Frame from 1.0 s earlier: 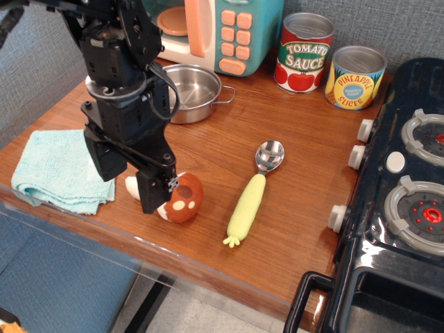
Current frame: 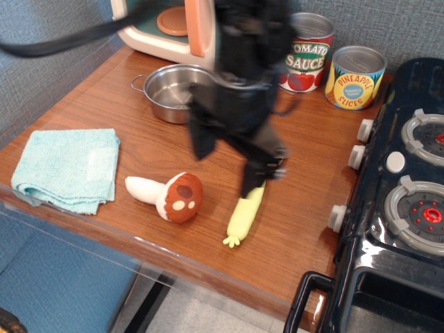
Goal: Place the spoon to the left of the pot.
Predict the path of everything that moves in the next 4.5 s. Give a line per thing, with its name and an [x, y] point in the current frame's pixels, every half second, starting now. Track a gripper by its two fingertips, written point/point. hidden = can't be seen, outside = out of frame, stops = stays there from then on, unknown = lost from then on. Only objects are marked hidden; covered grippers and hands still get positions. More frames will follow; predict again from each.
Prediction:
spoon with yellow-green handle: [253, 194] [253, 194] [253, 194] [250, 182] [236, 125] [152, 75] [97, 77] [85, 93] [93, 95] [92, 95]
black robot gripper: [200, 159]/[245, 197] [225, 187]/[272, 217] [228, 206]/[269, 228] [229, 202]/[254, 213] [210, 141]/[234, 152] [129, 88]/[149, 96] [77, 89]/[94, 96] [66, 104]/[82, 111] [75, 108]/[92, 114] [66, 72]/[93, 91]

